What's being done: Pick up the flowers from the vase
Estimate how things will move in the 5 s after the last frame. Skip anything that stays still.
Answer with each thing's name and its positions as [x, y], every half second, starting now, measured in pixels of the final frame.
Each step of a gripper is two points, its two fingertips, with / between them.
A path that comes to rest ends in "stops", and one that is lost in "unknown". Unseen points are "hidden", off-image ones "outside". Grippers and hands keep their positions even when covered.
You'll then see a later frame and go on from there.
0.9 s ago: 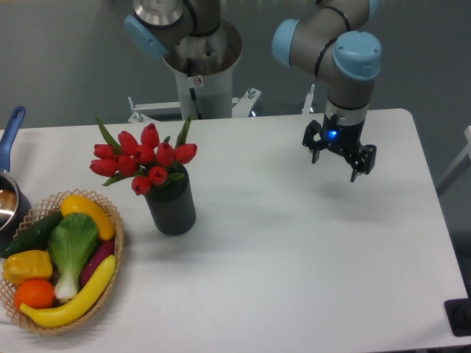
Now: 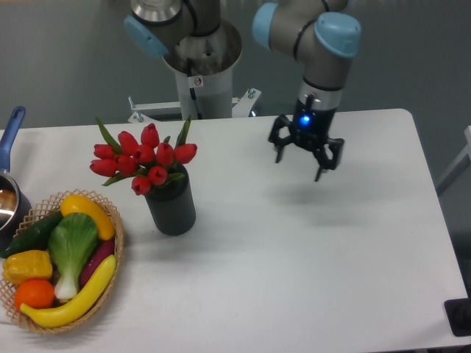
red tulip bouquet: [145, 159] [145, 159] [144, 158] [142, 158] [139, 156] [137, 151] [136, 143] [139, 130] [144, 113] [176, 100] [279, 125]
gripper: [318, 177]/[281, 161] [241, 190]/[206, 166] [191, 189]/[160, 158] [185, 182]/[154, 152] [162, 172]/[162, 172] [162, 163]/[162, 163] [164, 154]/[164, 154] [156, 138]/[156, 138] [147, 118]/[147, 118] [189, 110]/[189, 110] [299, 125]/[299, 125]

